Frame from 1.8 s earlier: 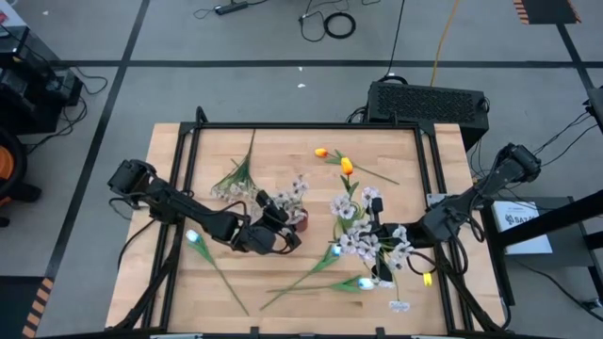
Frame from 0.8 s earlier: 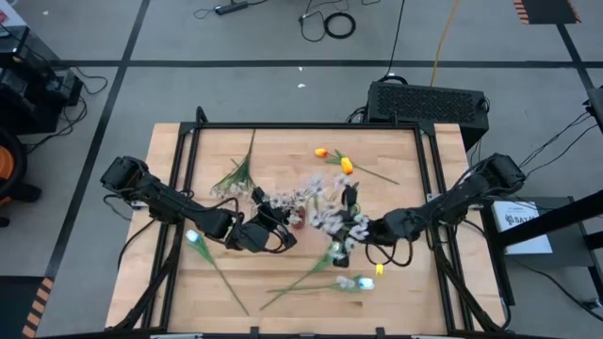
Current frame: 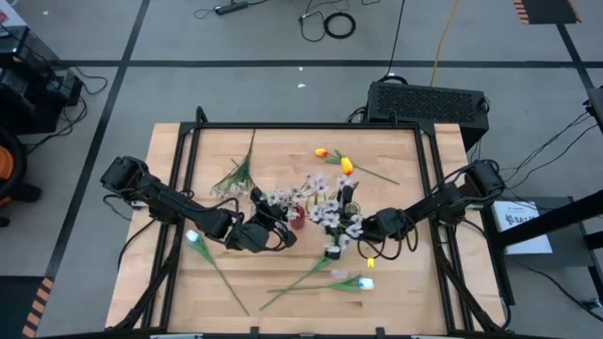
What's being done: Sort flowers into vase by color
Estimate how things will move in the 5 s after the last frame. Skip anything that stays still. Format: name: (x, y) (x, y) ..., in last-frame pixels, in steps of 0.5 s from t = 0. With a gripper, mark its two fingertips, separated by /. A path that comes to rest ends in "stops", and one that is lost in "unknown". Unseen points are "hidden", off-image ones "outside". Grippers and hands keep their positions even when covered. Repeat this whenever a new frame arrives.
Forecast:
white blossom bunch: (329, 213) (320, 209) (314, 204) (313, 202) (311, 202) (307, 206) (304, 214) stops
robot's left gripper: (296, 200)/(297, 202) (295, 198)/(296, 200) (295, 198)/(296, 200) (295, 200)/(297, 202) (294, 202)/(296, 204) (287, 201)/(294, 208) (285, 203)/(294, 213) (278, 205)/(292, 225) (272, 217)/(283, 239) (274, 223)/(282, 242) (276, 221)/(283, 236)
robot's right gripper: (308, 214)/(308, 213) (303, 209)/(303, 208) (301, 206)/(301, 205) (300, 207)/(300, 205) (300, 207)/(300, 205) (292, 209)/(293, 207) (291, 214)/(294, 203) (296, 220)/(300, 201) (304, 223)/(308, 203) (315, 232)/(317, 210) (321, 254)/(317, 231)

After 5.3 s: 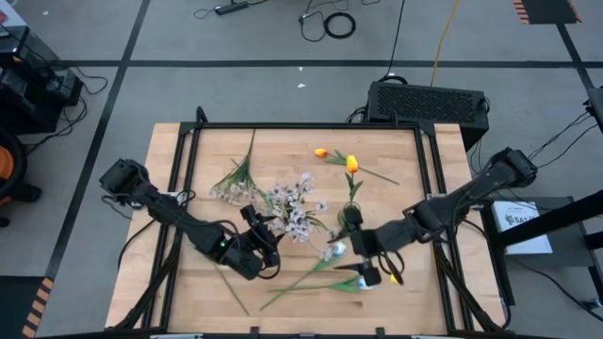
white flower bunch with long leaves: (238, 176) (238, 176) (238, 176) (238, 176) (238, 176) (238, 176) (238, 176) (237, 176) (235, 175) (232, 173) (228, 168)
robot's left gripper: (279, 216)/(286, 232) (286, 216)/(292, 231) (286, 216)/(292, 231) (280, 230)/(284, 247) (250, 205)/(257, 223) (231, 149)/(242, 161) (232, 140)/(244, 147) (240, 151)/(250, 157) (241, 156)/(251, 162) (246, 159)/(248, 160) (245, 152)/(246, 153)
robot's right gripper: (333, 268)/(327, 244) (343, 269)/(338, 244) (344, 268)/(340, 242) (344, 268)/(340, 243) (344, 267)/(340, 242) stops

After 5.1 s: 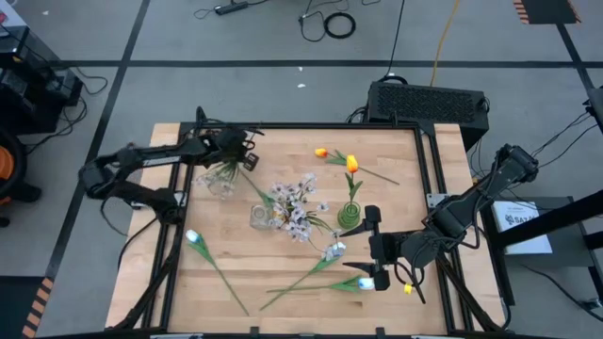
white flower bunch with long leaves: (227, 167) (223, 153) (211, 149) (232, 153) (229, 167) (227, 176) (226, 178) (224, 179) (224, 179) (224, 179) (229, 175)
robot's left gripper: (244, 148)/(245, 149) (241, 134)/(242, 135) (242, 139)/(243, 141) (262, 155)/(263, 156) (259, 170)/(259, 170) (263, 187)/(263, 188) (259, 184)/(259, 185) (258, 192)/(258, 193) (258, 193)/(258, 194) (259, 194)/(259, 195) (260, 197)/(260, 199)
robot's right gripper: (342, 263)/(340, 237) (340, 252)/(340, 227) (342, 256)/(342, 229) (321, 228)/(327, 199) (281, 215)/(286, 191) (279, 202)/(282, 190) (282, 203)/(284, 193) (282, 203)/(284, 194) (281, 211)/(282, 207) stops

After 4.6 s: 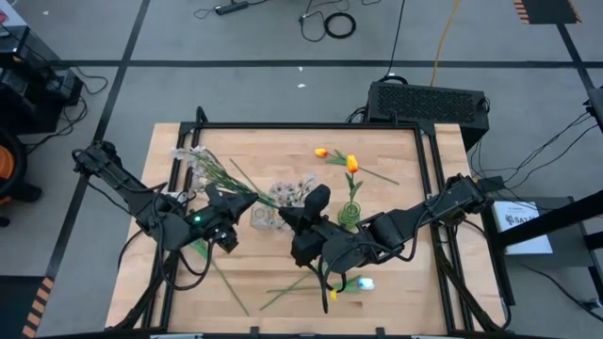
white flower bunch with long leaves: (224, 179) (231, 174) (251, 154) (291, 169) (296, 173) (222, 187) (216, 219) (234, 228) (224, 225) stops
robot's left gripper: (259, 194)/(259, 195) (260, 199)/(261, 204) (245, 204)/(253, 222) (261, 238)/(259, 262) (285, 241)/(283, 264) (282, 243)/(279, 267) (275, 243)/(271, 268) (273, 217)/(271, 242) (284, 222)/(281, 247) (278, 226)/(274, 252) (276, 235)/(275, 244)
robot's right gripper: (280, 209)/(280, 209) (282, 205)/(282, 205) (300, 191)/(300, 191) (359, 207)/(359, 207) (371, 215)/(371, 215) (324, 205)/(324, 205) (311, 240)/(311, 240) (324, 240)/(324, 240) (309, 239)/(309, 239) (305, 238)/(305, 237) (304, 236)/(304, 236)

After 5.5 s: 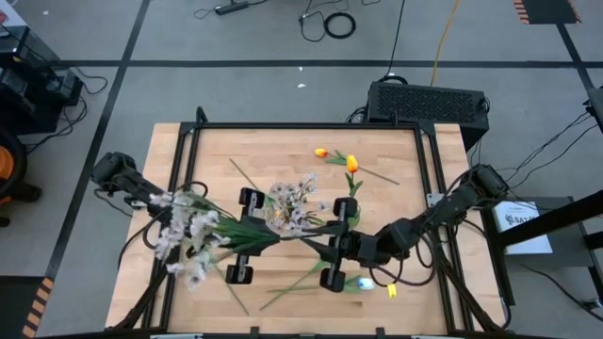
white flower bunch with long leaves: (221, 233) (240, 231) (259, 234) (269, 231) (277, 229) (279, 229) (279, 235) (298, 247) (336, 265) (368, 279) (369, 280)
robot's left gripper: (278, 241)/(278, 243) (284, 245)/(283, 246) (292, 252)/(292, 254) (303, 247)/(303, 249) (304, 247)/(304, 248) (304, 246)/(304, 248) (303, 247)/(302, 255) (283, 243)/(278, 265) (281, 266)/(274, 285) (303, 247)/(300, 263) (298, 253)/(295, 271)
robot's right gripper: (302, 235)/(304, 229) (320, 260)/(324, 234) (305, 259)/(306, 234) (302, 261)/(302, 237) (299, 256)/(299, 240) (298, 248)/(298, 244) (298, 246)/(298, 246) (304, 250)/(304, 250) (342, 260)/(342, 260) (361, 263)/(361, 263) (353, 258)/(353, 258)

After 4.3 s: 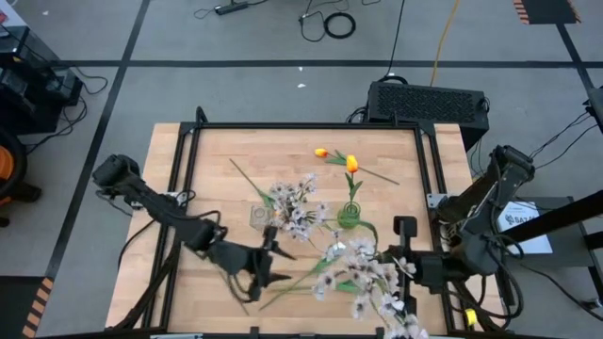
white blossom bunch: (302, 218) (303, 217) (303, 217) (303, 217) (303, 217) (303, 216) (300, 211) (296, 205) (292, 201) stops
white flower bunch with long leaves: (367, 278) (369, 280) (370, 282) (371, 283) (371, 284) (371, 284) (370, 273) (369, 260) (366, 246) (349, 235) (325, 236)
robot's left gripper: (296, 259)/(292, 277) (304, 234)/(303, 251) (284, 254)/(285, 272) (285, 228)/(296, 247) (285, 213)/(300, 232) (284, 202)/(301, 218) (289, 198)/(303, 212) (291, 199)/(298, 206) (292, 200)/(297, 205) stops
robot's right gripper: (361, 264)/(361, 264) (352, 258)/(352, 258) (360, 262)/(360, 262) (363, 266)/(363, 266) (363, 267)/(363, 267) (363, 267)/(363, 267) (363, 267)/(363, 267) (359, 263)/(359, 263) (344, 237)/(344, 237) (325, 239)/(325, 239) (309, 232)/(309, 232)

